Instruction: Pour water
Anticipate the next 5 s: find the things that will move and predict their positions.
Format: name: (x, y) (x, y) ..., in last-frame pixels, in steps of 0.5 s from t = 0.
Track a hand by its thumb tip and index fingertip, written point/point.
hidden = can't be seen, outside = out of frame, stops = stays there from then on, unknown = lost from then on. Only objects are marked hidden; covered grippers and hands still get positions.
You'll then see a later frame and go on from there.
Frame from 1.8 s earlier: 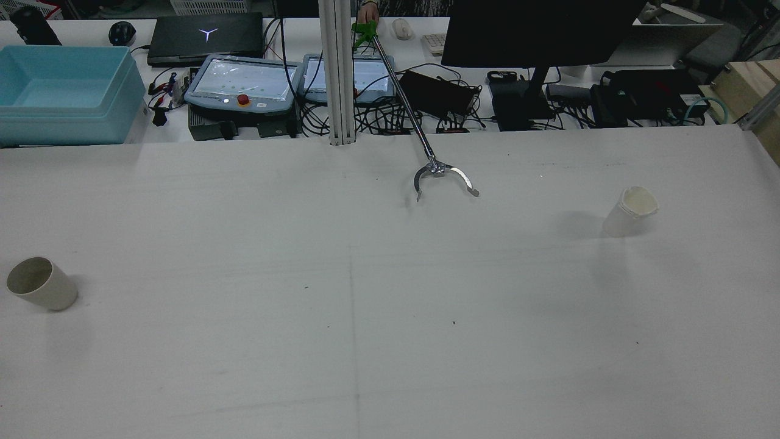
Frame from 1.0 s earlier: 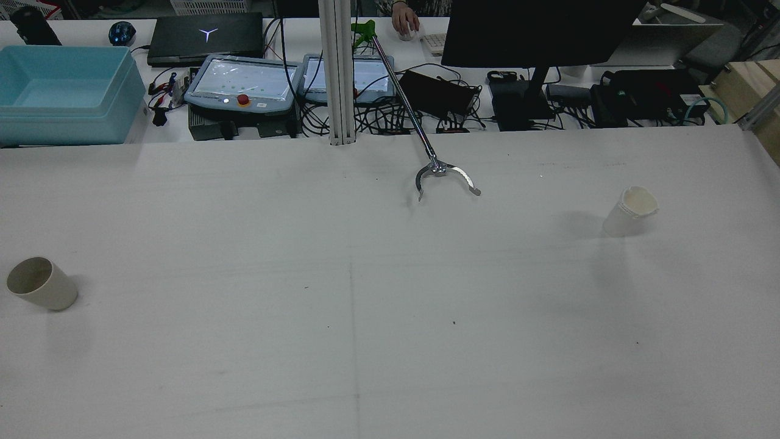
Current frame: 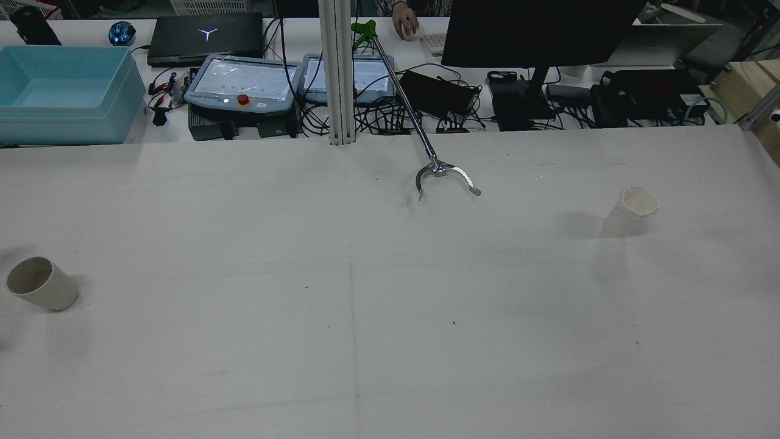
beige paper cup: (43, 284) (43, 284) (43, 284) (44, 282) (45, 281) (44, 277) (40, 270) (35, 262) (46, 246) (43, 243) (38, 243)
left robot hand: outside (0, 320)/(26, 222) (0, 321)/(36, 225) (35, 323)/(64, 223) (51, 316)/(72, 234) (58, 305)/(73, 242) (60, 294)/(69, 242) (62, 282)/(65, 243) (74, 266)/(75, 227) (71, 263)/(72, 225) (66, 262)/(67, 224)
right robot hand: outside outside outside outside outside outside outside outside (753, 202)/(736, 158) (691, 222)/(678, 178) (680, 230)/(667, 185)

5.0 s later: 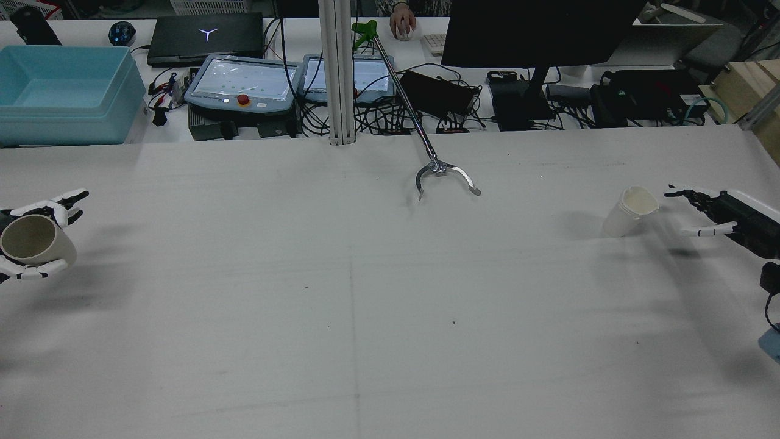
beige paper cup: (38, 243) (32, 244) (8, 261) (1, 265) (116, 269) (256, 275) (380, 280) (382, 277) (377, 263) (340, 245) (278, 229)
white paper cup: (630, 211) (630, 211) (616, 209) (619, 204) (600, 146) (575, 78) (552, 17) (480, 99) (439, 158) (496, 136) (641, 39)
left robot hand: (66, 262)/(67, 224) (59, 263)/(61, 225) (32, 280)/(32, 241) (25, 285)/(25, 245) (138, 293)/(140, 251) (273, 303)/(278, 258) (395, 311)/(402, 265) (398, 307)/(405, 261) (393, 293)/(400, 247) (358, 273)/(365, 230) (299, 256)/(305, 218)
right robot hand: (681, 230)/(668, 185) (646, 221)/(638, 177) (612, 227)/(598, 196) (606, 227)/(598, 196) (590, 176)/(576, 142) (570, 114)/(545, 78) (552, 59)/(518, 22) (492, 146)/(453, 91) (453, 199)/(416, 144) (499, 177)/(472, 127) (619, 91)/(607, 39)
human hand: (416, 29)/(403, 34) (416, 29)/(403, 34) (416, 29)/(403, 34) (416, 29)/(403, 34) (425, 28)/(416, 34) (437, 27)/(430, 33) (447, 26)/(444, 33) (450, 25)/(446, 32) stops

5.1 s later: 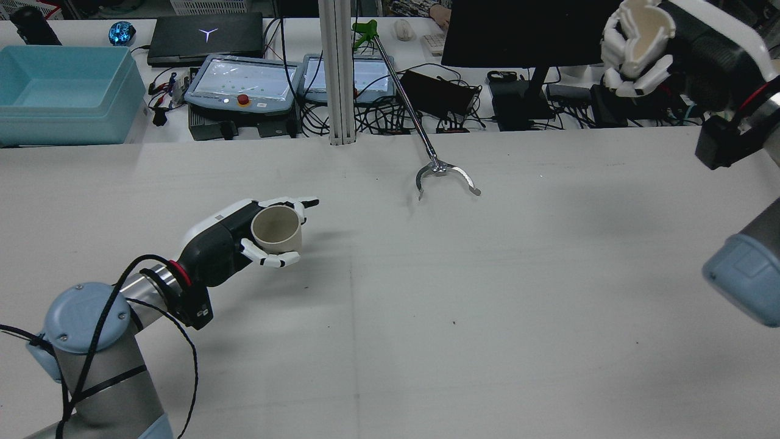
beige paper cup: (278, 229) (119, 234) (44, 233) (22, 251) (2, 269) (1, 274) (3, 277) (1, 283) stops
white paper cup: (641, 39) (759, 106) hidden hidden (752, 185) (724, 190) (693, 196) (669, 202) (684, 206) (681, 205) (673, 203)
left robot hand: (299, 256)/(305, 218) (142, 254)/(148, 216) (69, 251)/(71, 214) (44, 268)/(45, 231) (19, 286)/(21, 250) (11, 295)/(24, 239) (4, 303)/(29, 226) (0, 299)/(16, 214) outside outside outside
right robot hand: (619, 91)/(607, 39) (761, 140)/(746, 98) (779, 187)/(769, 148) (754, 192)/(751, 159) (727, 196)/(732, 169) (727, 188)/(722, 154) (729, 179)/(714, 138) (728, 165)/(706, 123) outside outside outside
human hand: (453, 24)/(451, 33) (453, 24)/(450, 32) (427, 24)/(419, 29) (421, 26)/(411, 32) stops

